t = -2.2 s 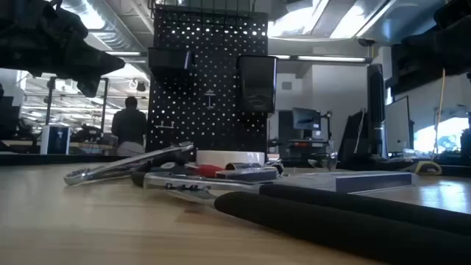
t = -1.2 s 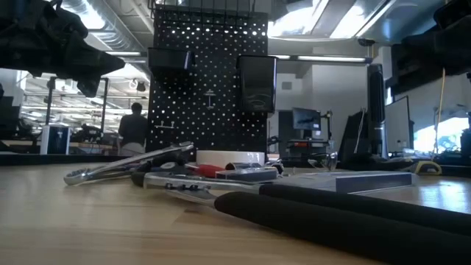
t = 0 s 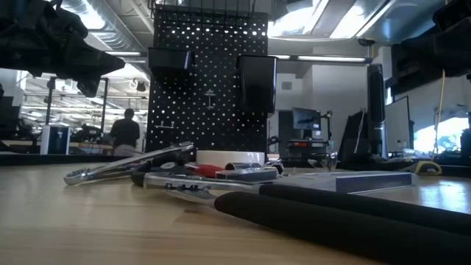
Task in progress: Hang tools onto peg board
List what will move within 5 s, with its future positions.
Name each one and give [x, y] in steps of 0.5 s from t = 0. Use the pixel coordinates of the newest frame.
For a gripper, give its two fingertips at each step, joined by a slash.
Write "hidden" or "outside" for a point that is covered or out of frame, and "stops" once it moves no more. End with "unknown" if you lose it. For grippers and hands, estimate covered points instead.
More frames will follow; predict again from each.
robot's left gripper: [122, 67]/[122, 66] [122, 67]/[122, 66] [122, 67]/[122, 66] [122, 67]/[122, 66] [122, 67]/[122, 66] [124, 59]/[124, 59] [128, 56]/[128, 56] [136, 98]/[136, 98] [140, 125]/[141, 125] [127, 140]/[130, 136] [127, 150]/[134, 146]
robot's right gripper: [407, 45]/[406, 46] [407, 45]/[406, 45] [407, 45]/[406, 45] [407, 44]/[406, 45] [406, 44]/[405, 44] [396, 47]/[396, 48] [390, 19]/[390, 20] [374, 47]/[373, 47] [368, 56]/[368, 57] [367, 52]/[367, 53] [365, 53]/[365, 54]

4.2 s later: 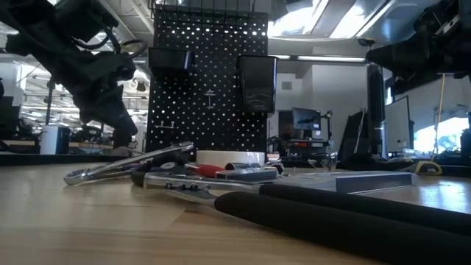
red and blue scissors: [121, 172] [121, 172] [121, 172] [120, 171] [119, 171] [128, 160] [153, 133] [179, 105] [191, 60] [207, 29] [232, 6]
silver adjustable wrench: [127, 163] [127, 163] [127, 163] [124, 164] [120, 164] [123, 164] [139, 165] [155, 165] stops
red-handled screwdriver: [181, 163] [181, 163] [181, 163] [181, 163] [181, 163] [182, 162] [184, 158] [185, 155] stops
robot's left gripper: [134, 132]/[135, 132] [125, 144]/[131, 139] [132, 151]/[137, 149] [126, 168]/[132, 170] [130, 172]/[134, 174] [139, 170]/[141, 171] [151, 143]/[153, 143] [167, 94]/[169, 94] [177, 42]/[178, 42] [191, 10]/[192, 10] outside
robot's right gripper: [367, 55]/[367, 56] [367, 53]/[366, 54] [365, 53]/[364, 53] [365, 57]/[364, 58] [365, 60]/[364, 61] [365, 64]/[364, 65] [365, 69]/[364, 69] [365, 69]/[364, 69] [365, 68]/[364, 69] [381, 13]/[380, 14] outside

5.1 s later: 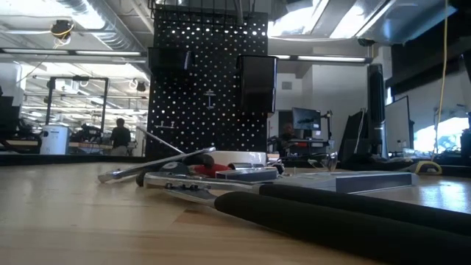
red and blue scissors: [238, 2] [234, 4] [230, 7] [231, 8] [235, 11] [241, 11] [248, 8] [248, 7] [245, 9] [233, 13] [224, 27]
robot's right gripper: outside outside [235, 9]/[242, 20] outside/[232, 12] [227, 23]/[227, 23] [240, 9]/[240, 9] [238, 0]/[239, 1] [236, 4]/[236, 5] [233, 9]/[233, 10] [251, 0]/[252, 6] [321, 32]/[321, 37]

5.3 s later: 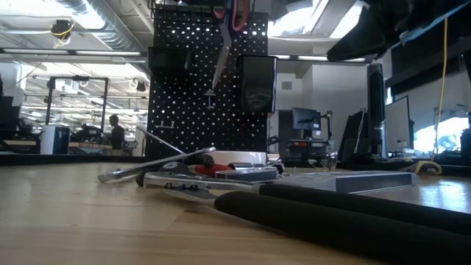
red and blue scissors: [227, 35] [225, 39] [224, 44] [223, 54] [222, 56] [220, 59] [216, 70] [213, 76] [209, 92] stops
robot's left gripper: [219, 1]/[220, 2] [217, 9]/[218, 10] [219, 9]/[221, 9] [220, 25]/[221, 26] [216, 26]/[218, 26] [215, 28]/[217, 28] [210, 46]/[213, 46] [207, 53]/[211, 54] [204, 44]/[214, 45] [202, 17]/[209, 18] [166, 30]/[171, 24]
robot's right gripper: [326, 55]/[327, 59] [324, 50]/[324, 54] [324, 50]/[324, 54] [324, 50]/[325, 54] [324, 50]/[325, 54] [323, 53]/[324, 57] [323, 54]/[323, 58] [323, 53]/[323, 57] [323, 53]/[323, 57] [323, 53]/[323, 57] [318, 39]/[318, 45]

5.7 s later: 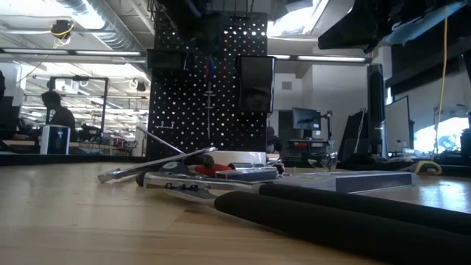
robot's left gripper: [210, 52]/[220, 56] [209, 65]/[219, 70] [219, 64]/[229, 69] [222, 67]/[232, 72] [215, 30]/[224, 34] [162, 75]/[162, 75] [172, 108]/[169, 106] [169, 108]/[168, 104] [166, 107]/[164, 101] [161, 115]/[160, 109] [161, 114]/[160, 108]
robot's right gripper: [318, 41]/[318, 46] [312, 49]/[312, 53] [311, 48]/[311, 53] [311, 49]/[311, 53] [311, 49]/[312, 53] [310, 52]/[310, 57] [342, 91]/[323, 102] [345, 104]/[320, 114] [368, 164]/[330, 162] [364, 181]/[325, 171] [372, 206]/[332, 193]

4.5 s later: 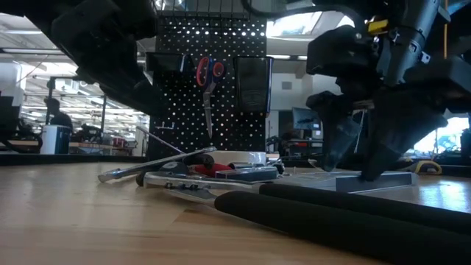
long gray plastic tool case: [346, 181] [353, 182] [357, 181] [334, 120] [334, 40] [315, 18] [290, 10] [278, 20] [270, 33] [261, 46] [262, 57]
robot's left gripper: [161, 115]/[160, 109] [161, 114]/[160, 108] [161, 114]/[160, 108] [159, 111]/[158, 105] [157, 109]/[156, 102] [156, 108]/[155, 101] [155, 108]/[154, 101] [155, 109]/[155, 100] [151, 107]/[150, 98] [148, 104]/[147, 95] [149, 104]/[148, 94]
robot's right gripper: [364, 181]/[325, 171] [372, 206]/[332, 193] [361, 197]/[332, 188] [331, 127]/[312, 124] [311, 25]/[304, 28] outside outside outside/[273, 2] [255, 13]/[260, 21] [257, 37]/[263, 42] [258, 48]/[264, 53]

